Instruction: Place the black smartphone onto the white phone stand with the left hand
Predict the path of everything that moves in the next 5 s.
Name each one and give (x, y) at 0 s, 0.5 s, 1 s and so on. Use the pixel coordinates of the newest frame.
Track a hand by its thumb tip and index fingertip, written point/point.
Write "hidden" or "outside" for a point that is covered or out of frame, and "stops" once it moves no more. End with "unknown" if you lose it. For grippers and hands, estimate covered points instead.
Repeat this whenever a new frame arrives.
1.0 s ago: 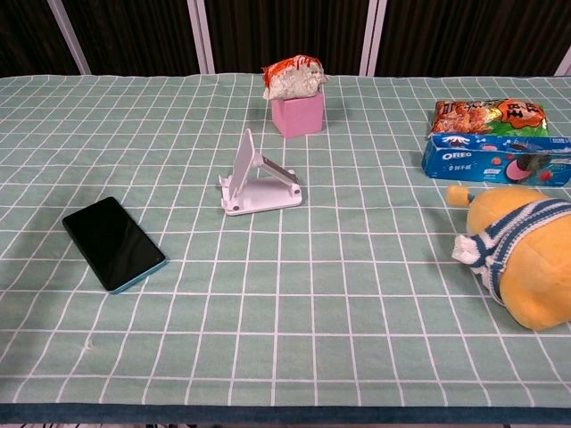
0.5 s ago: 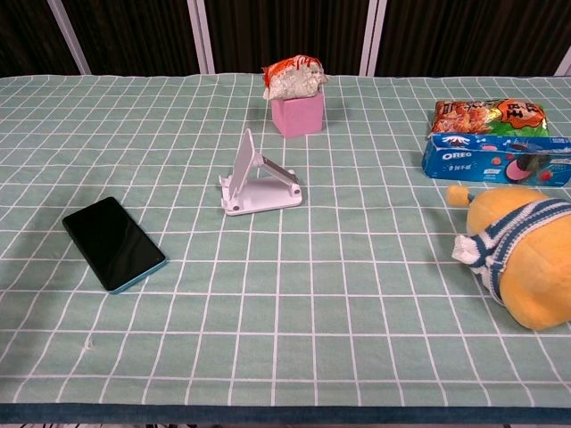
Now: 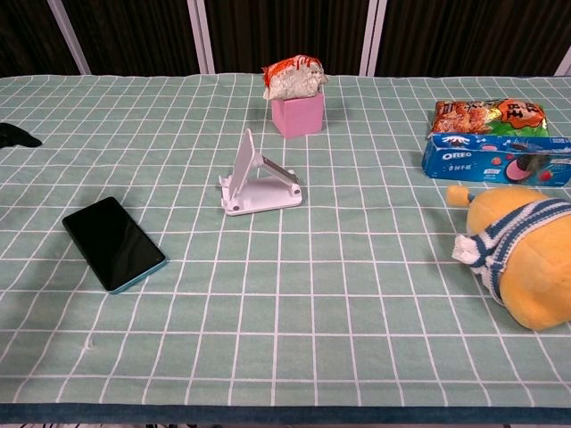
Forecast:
black smartphone: (113, 244) (113, 244) (113, 244) (113, 245) (113, 246) (113, 246) (119, 218) (139, 151) (178, 111) (220, 111) (235, 116)
left robot hand: (0, 205)/(40, 144) (50, 254)/(120, 190) (68, 267)/(134, 212) (74, 271)/(138, 221) (82, 271)/(141, 224) (87, 268)/(140, 226) (97, 243)/(143, 198) (124, 180)/(154, 128) (176, 142)/(185, 93) (227, 134)/(223, 98) (243, 134)/(238, 103)

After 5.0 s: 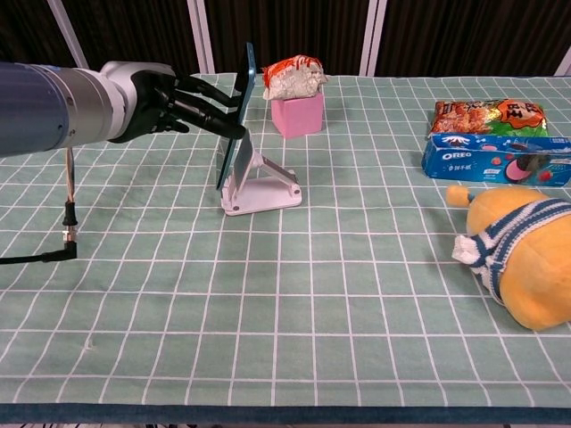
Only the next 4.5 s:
black smartphone: (236, 116) (241, 126) (244, 134) (245, 139) (244, 141) (243, 141) (239, 135) stops
left robot hand: (244, 134)/(239, 103) (249, 140)/(242, 113) (253, 146)/(247, 121) (253, 153)/(247, 126) (252, 155)/(246, 128) (250, 157)/(244, 128) (237, 157)/(226, 117) (197, 161)/(189, 109) (158, 160)/(153, 99) outside

